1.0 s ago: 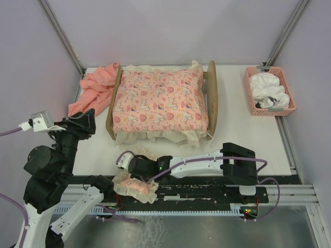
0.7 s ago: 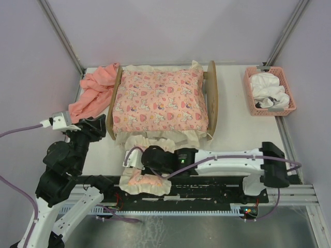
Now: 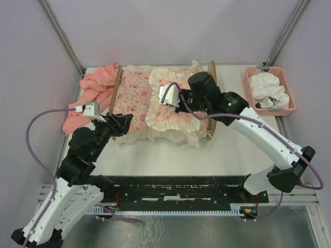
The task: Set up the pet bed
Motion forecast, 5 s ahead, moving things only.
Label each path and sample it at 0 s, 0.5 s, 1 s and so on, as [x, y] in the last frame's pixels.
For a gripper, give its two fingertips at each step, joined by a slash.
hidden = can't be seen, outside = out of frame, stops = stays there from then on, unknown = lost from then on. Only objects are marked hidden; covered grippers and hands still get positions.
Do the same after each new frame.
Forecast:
small pink ruffled pillow: [174, 101] [184, 92] [189, 94] [190, 96] [190, 97] [190, 97] [190, 97] [190, 96] [191, 95] [192, 89] [192, 90]
robot's left gripper: [124, 114]/[133, 114] [143, 112]/[151, 113] [145, 111]/[153, 111] [149, 108]/[157, 108] [169, 101]/[174, 101] [173, 101]/[176, 101] [174, 99]/[174, 99] [174, 99]/[174, 99] [174, 100]/[174, 100] [176, 97]/[176, 97] [170, 97]/[175, 96]
robot's right gripper: [176, 101]/[176, 101] [187, 89]/[187, 89] [193, 90]/[194, 89] [191, 93]/[195, 80] [188, 96]/[193, 89] [188, 93]/[196, 88] [191, 85]/[201, 83] [194, 93]/[203, 93] [197, 93]/[197, 93] [200, 83]/[200, 83] [196, 83]/[205, 84]

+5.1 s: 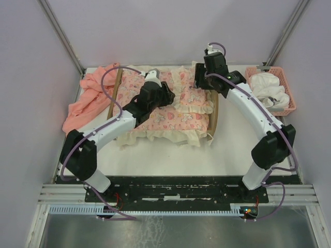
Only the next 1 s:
robot's left gripper: [166, 96]/[174, 94] [142, 85]/[159, 83] [128, 110]/[145, 112]
robot's right gripper: [196, 83]/[207, 84] [212, 102]/[230, 102] [226, 121]/[244, 123]

